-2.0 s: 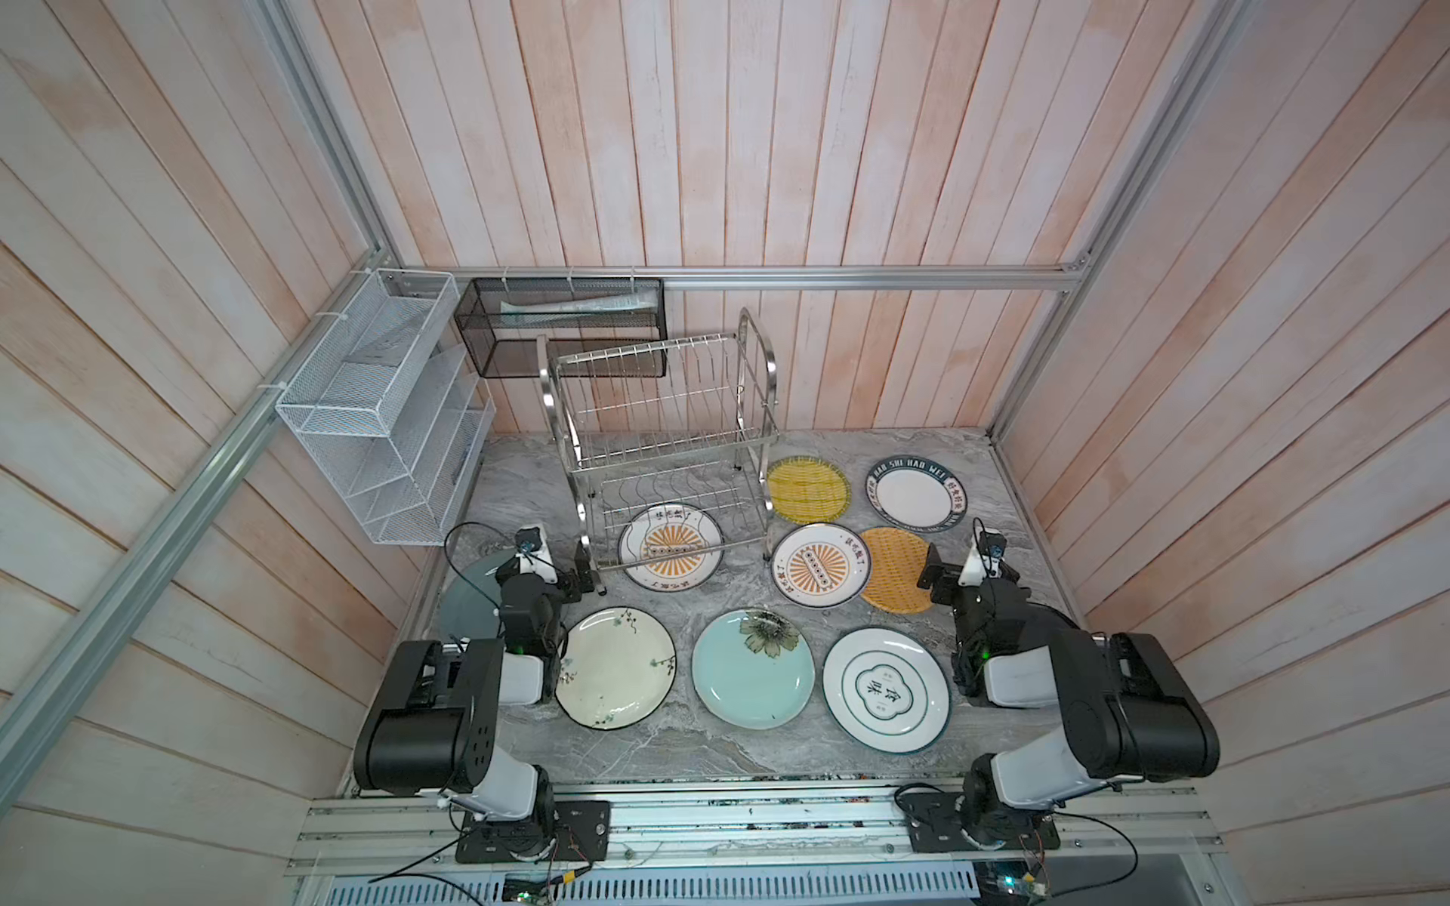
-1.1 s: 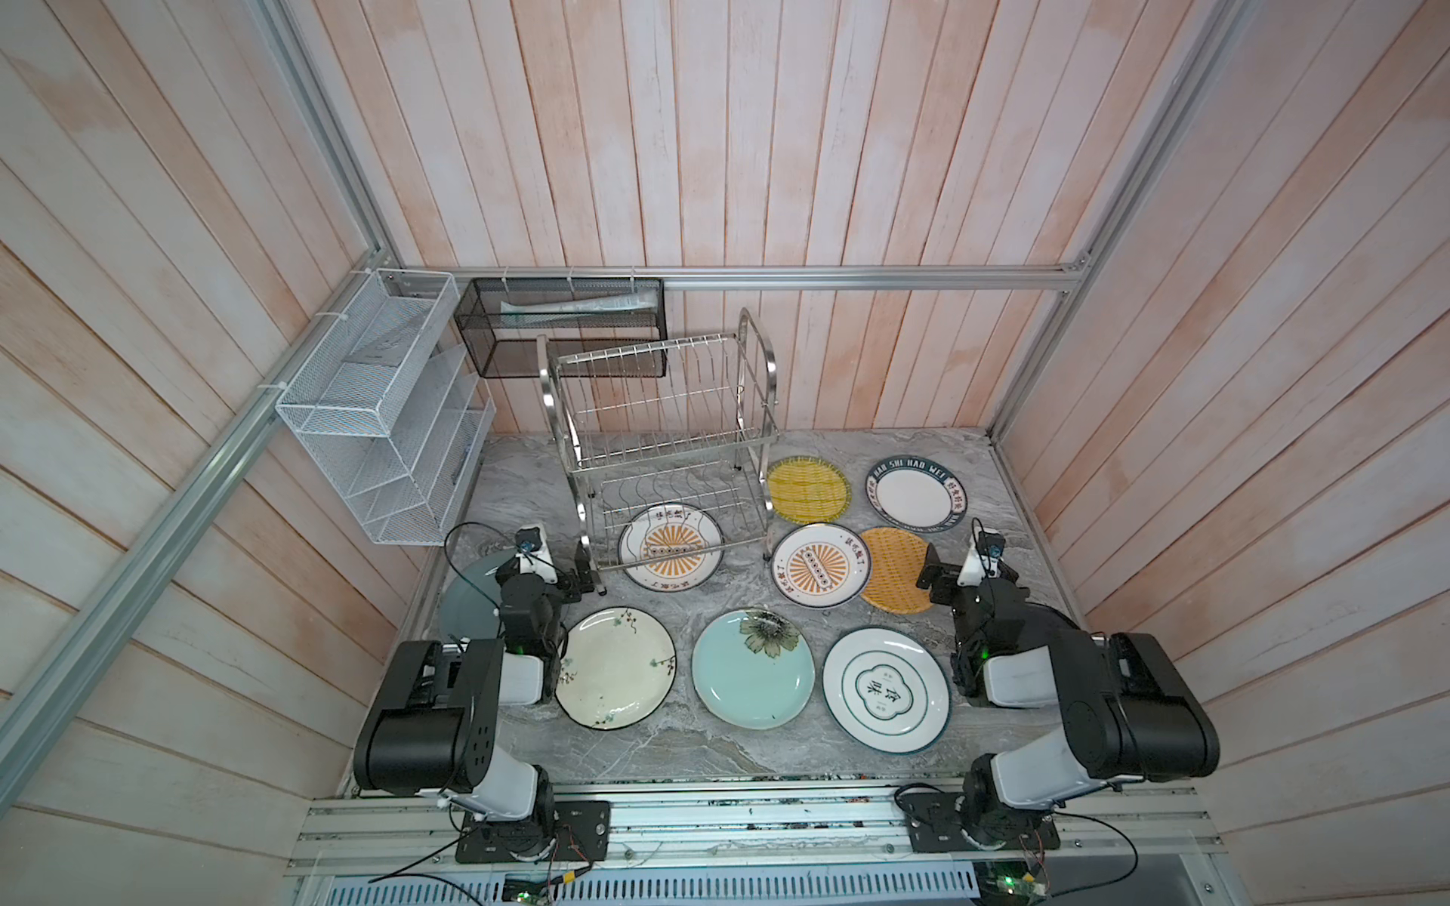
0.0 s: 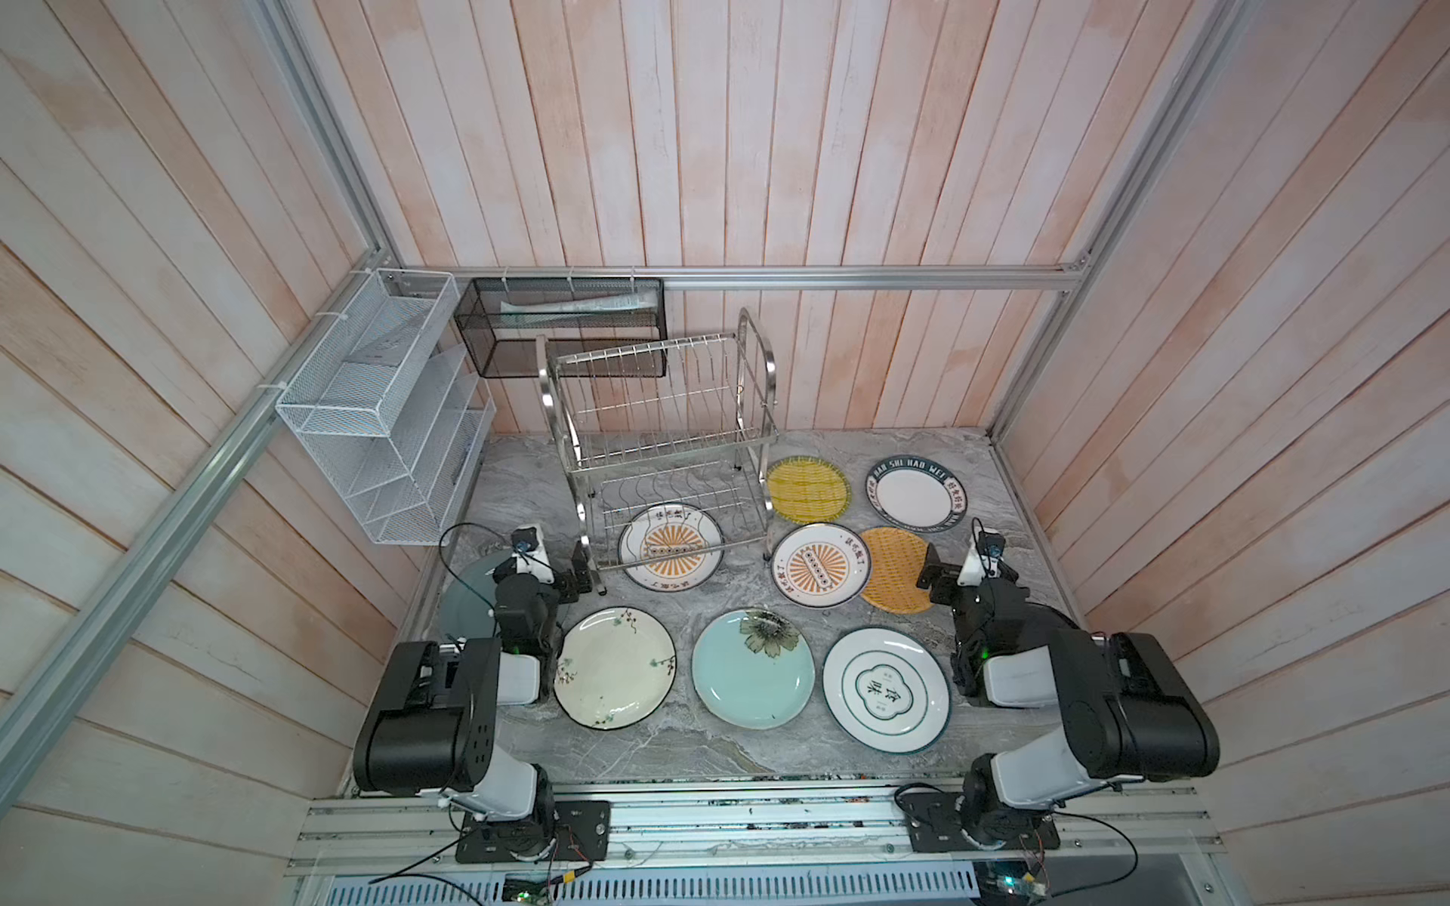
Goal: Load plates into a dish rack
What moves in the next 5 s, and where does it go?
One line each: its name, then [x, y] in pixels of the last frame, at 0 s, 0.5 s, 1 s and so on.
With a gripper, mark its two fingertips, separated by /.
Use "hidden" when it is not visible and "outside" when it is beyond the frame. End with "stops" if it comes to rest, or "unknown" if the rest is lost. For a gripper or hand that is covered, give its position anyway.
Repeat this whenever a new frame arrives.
white plate with green lettered rim: [915, 492] [915, 492] [915, 492] [915, 491] [913, 490] [912, 488] [913, 485] [923, 473] [906, 493] [875, 530] [862, 542]
robot's left gripper: [524, 551]/[579, 545] [480, 558]/[532, 527] [550, 545]/[595, 531] [621, 576]/[655, 592] [619, 576]/[655, 590] [614, 574]/[653, 586] [614, 575]/[652, 587] [605, 575]/[647, 585] [659, 567]/[700, 588] [812, 557]/[854, 617] [855, 561]/[861, 588]
robot's right gripper: [930, 547]/[987, 556] [955, 494]/[1011, 513] [965, 492]/[994, 531] [958, 504]/[974, 537] [952, 498]/[958, 517] [947, 504]/[950, 513] [946, 509]/[947, 511] [971, 491]/[972, 494] [951, 514]/[952, 517] [920, 553]/[922, 556] [913, 556]/[915, 559]

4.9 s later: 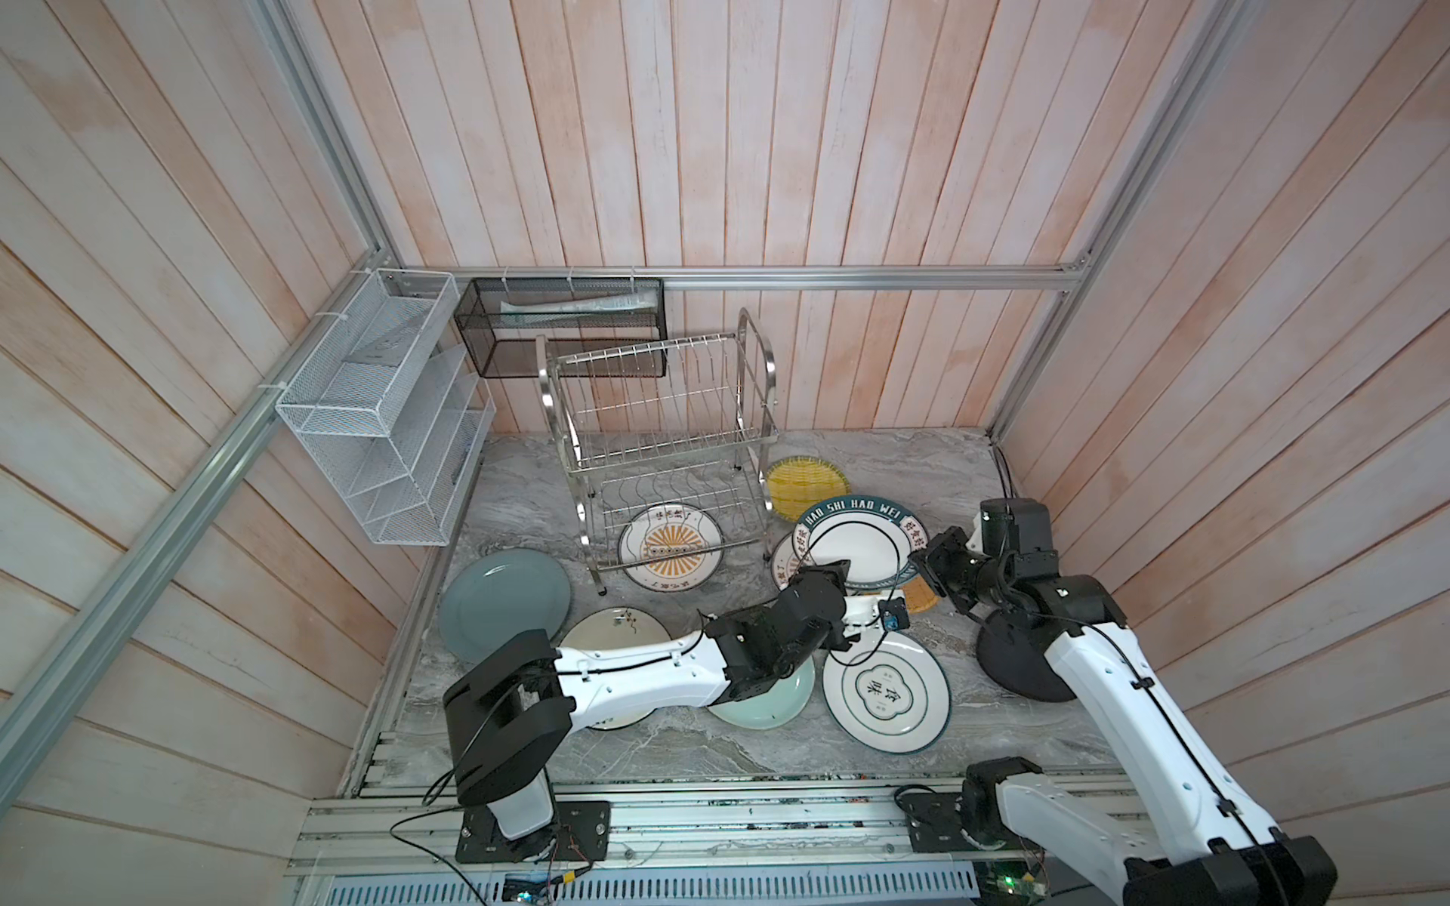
white plate with green lettered rim: [861, 541] [866, 544] [866, 548] [859, 562] [852, 587] [812, 465] [720, 359] [601, 325] [585, 361] [585, 384] [587, 385]
robot's left gripper: [848, 562]/[858, 599] [865, 567]/[868, 585] [871, 581]/[871, 586] [868, 598]/[868, 602] [849, 630]/[850, 635] [820, 579]/[823, 585] [707, 361]/[712, 362] [615, 327]/[619, 327] [592, 355]/[596, 355] [591, 371]/[595, 370] [592, 374]/[596, 374]
robot's right gripper: [912, 555]/[915, 559] [916, 556]/[918, 560] [915, 558]/[917, 561] [909, 528]/[934, 561] [916, 480]/[956, 510] [890, 524]/[926, 532] [859, 561]/[885, 547] [847, 576]/[868, 553] stops

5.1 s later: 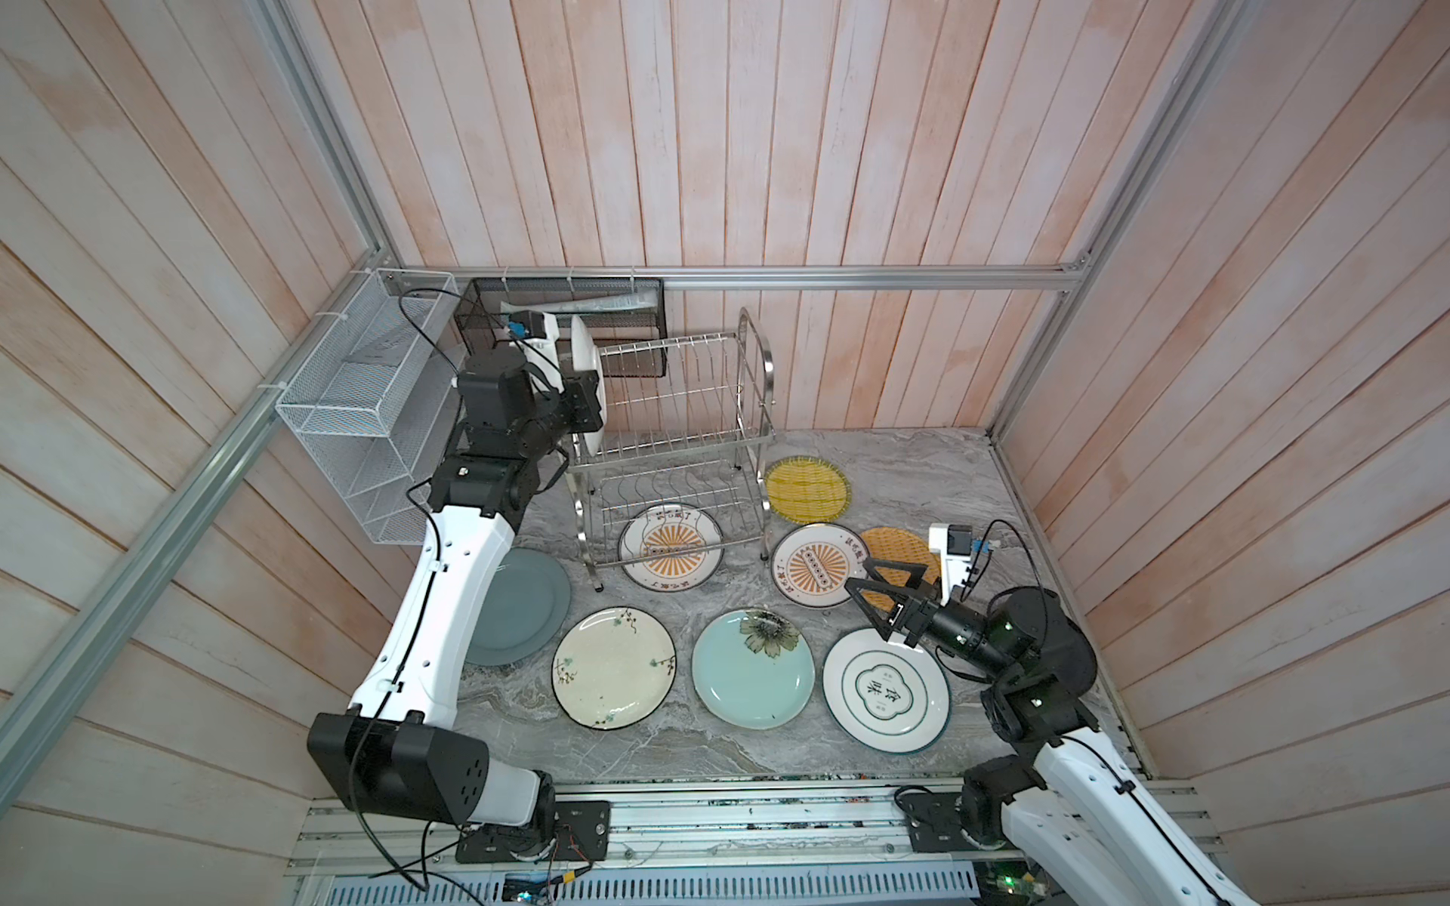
robot's left gripper: [593, 376]/[598, 376] [604, 383]/[614, 382] [595, 368]/[613, 366] [579, 343]/[602, 343] [616, 372]/[635, 375] [764, 495]/[781, 508] [741, 556]/[784, 601] [749, 564]/[792, 619] stops
robot's right gripper: [848, 581]/[865, 563] [850, 582]/[867, 564] [850, 582]/[868, 566] [850, 581]/[871, 566] [853, 569]/[879, 558] [856, 548]/[890, 548] [876, 548]/[910, 568] [865, 554]/[892, 570] [850, 552]/[864, 561] [849, 558]/[852, 560] [878, 539]/[881, 541]

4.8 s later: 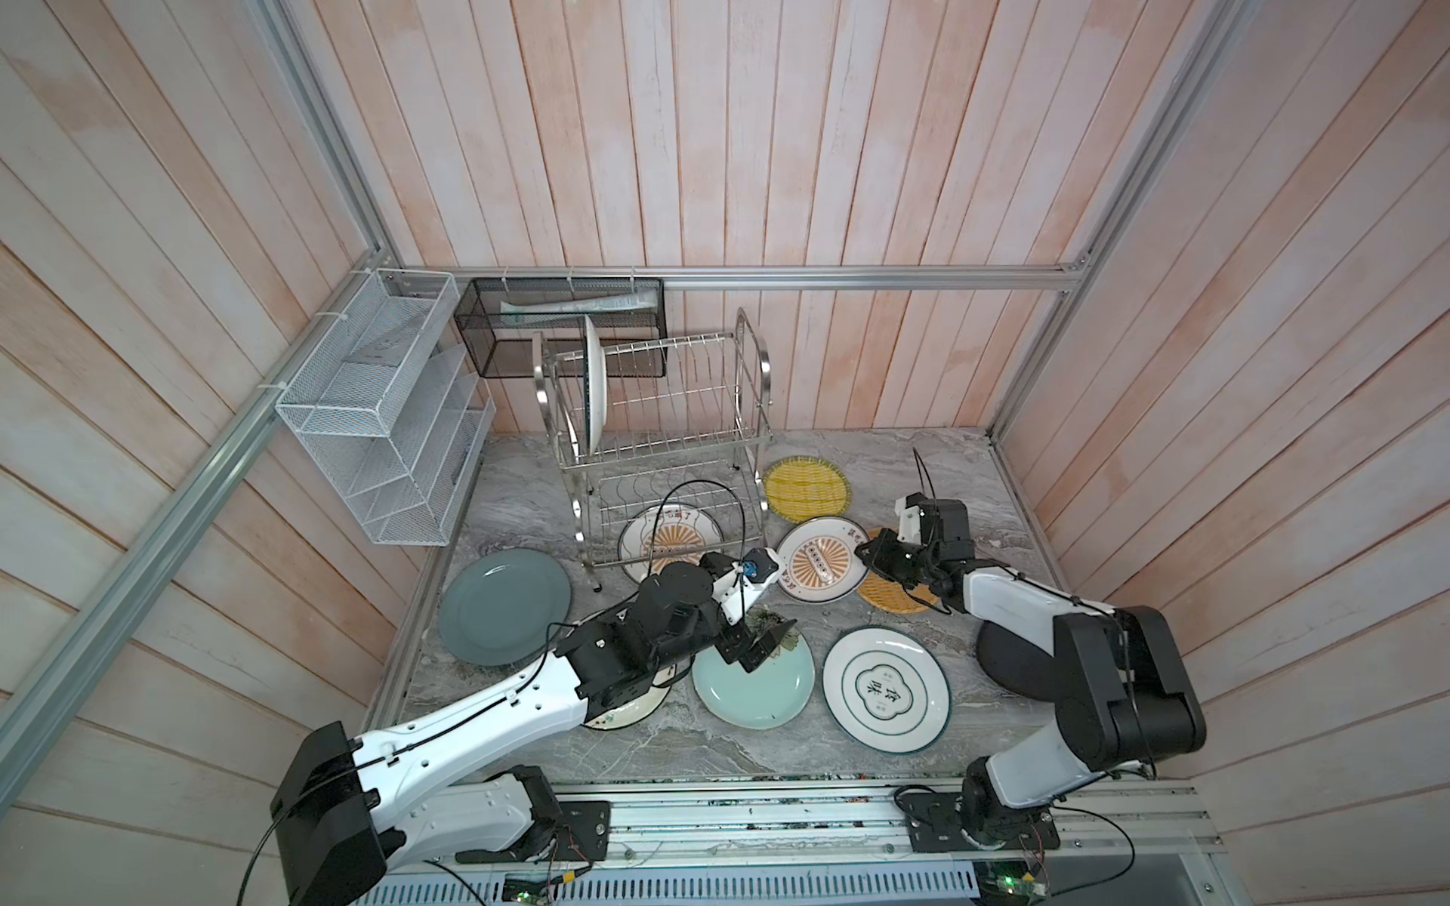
white plate with orange sunburst: [822, 559] [853, 553] [870, 552] [873, 556] [877, 565] [861, 580] [829, 593] [786, 562] [741, 426] [684, 310] [664, 327]
robot's left gripper: [751, 567]/[793, 622] [763, 577]/[801, 638] [844, 587]/[870, 638] [873, 575]/[884, 600] [883, 585]/[886, 592] [875, 602]/[876, 605] [832, 627]/[834, 631] [785, 602]/[788, 605] [759, 443]/[764, 445] [692, 323]/[697, 324] [653, 335]/[657, 335]
robot's right gripper: [857, 550]/[860, 552] [899, 551]/[902, 554] [912, 551]/[915, 554] [916, 557]/[919, 560] [918, 560]/[921, 564] [905, 547]/[928, 574] [886, 506]/[923, 534] [866, 540]/[894, 543] [825, 565]/[847, 547] [797, 578]/[824, 559] [790, 583]/[817, 561]

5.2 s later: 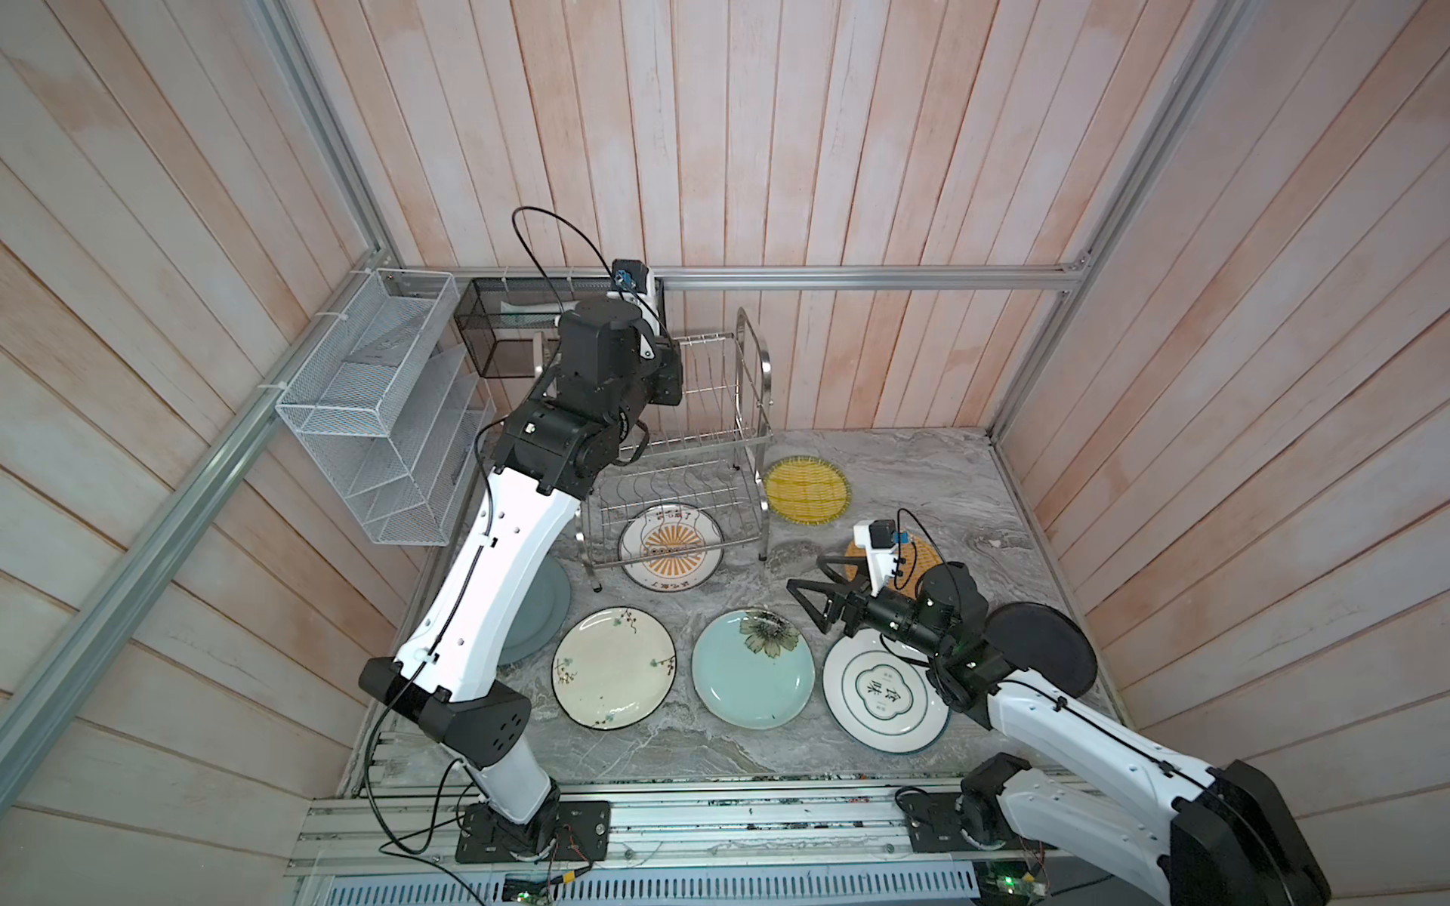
white plate with orange sunburst: [657, 335] hidden hidden hidden hidden hidden hidden [616, 390] stops
robot's left gripper: [655, 342]/[659, 342] [648, 366]/[651, 367] [630, 367]/[634, 368] [619, 377]/[622, 377] [617, 362]/[621, 361] [614, 373]/[617, 372] [611, 380]/[617, 379] [606, 370]/[625, 367] [603, 329]/[626, 325] [632, 333]/[654, 333] [757, 494]/[776, 503]

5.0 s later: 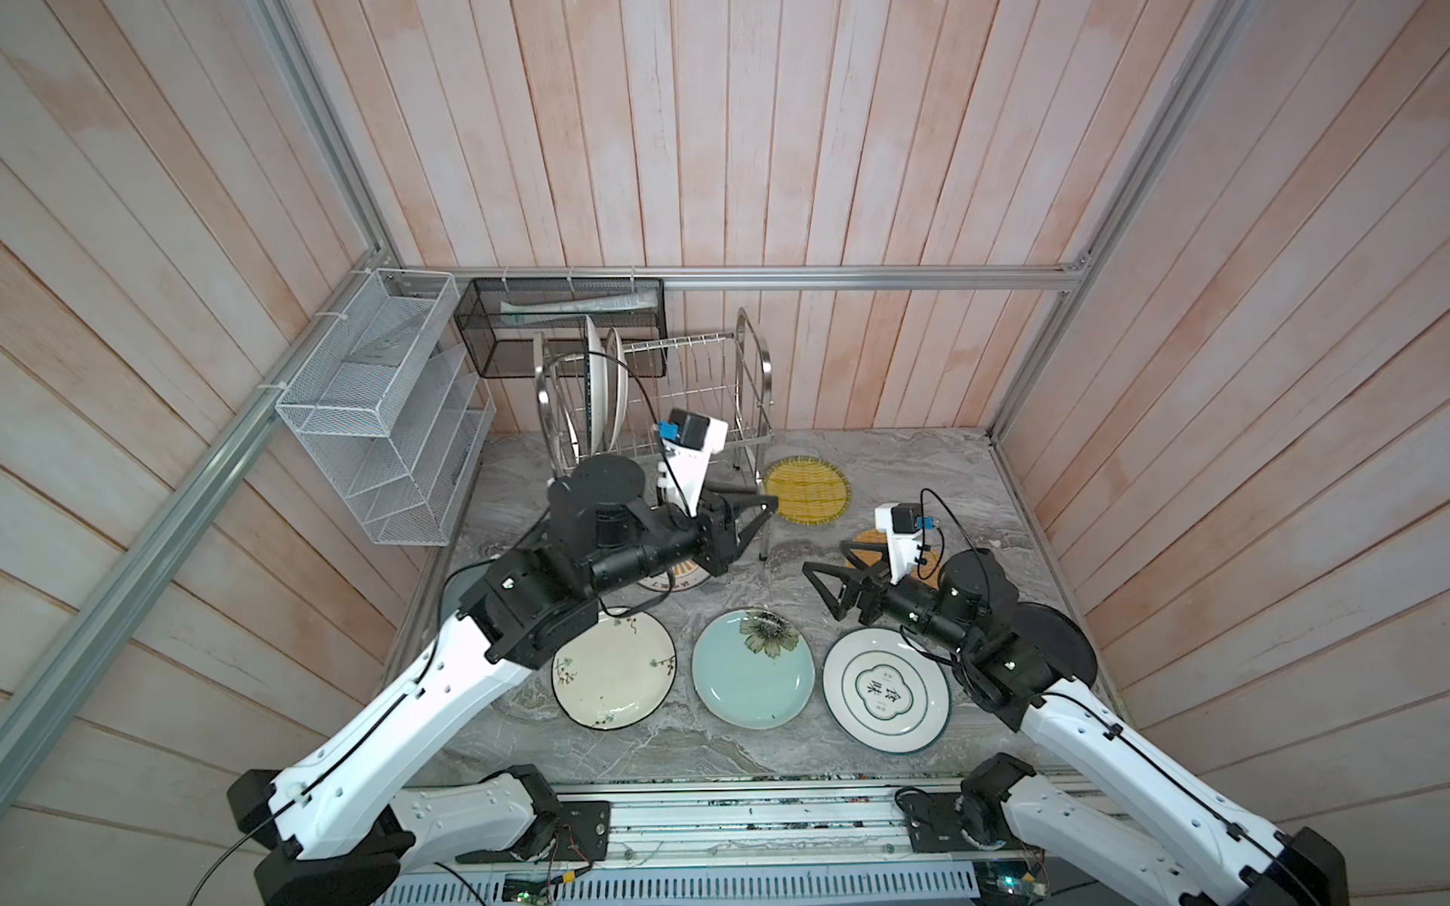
yellow woven plate: [807, 489] [807, 489] [807, 489] [806, 489] [802, 489] [798, 488] [803, 491] [824, 502] [844, 512] [852, 524] [845, 532]
robot's left gripper: [757, 494]/[776, 503] [690, 589]/[737, 618] [652, 602]/[706, 637] [612, 602]/[670, 629] [620, 606]/[678, 631] [617, 605]/[676, 629] [617, 605]/[676, 629] [610, 604]/[669, 626] [605, 602]/[665, 623] [668, 596]/[719, 621] [765, 594]/[805, 634]
robot's right gripper: [806, 565]/[841, 546] [856, 552]/[889, 561] [849, 517]/[881, 536] [838, 490]/[866, 509] [829, 489]/[849, 504] [823, 492]/[834, 501] [831, 496]/[833, 499] [870, 487]/[871, 490] [893, 497]/[895, 500] [888, 537]/[891, 540] [881, 544]/[884, 547]

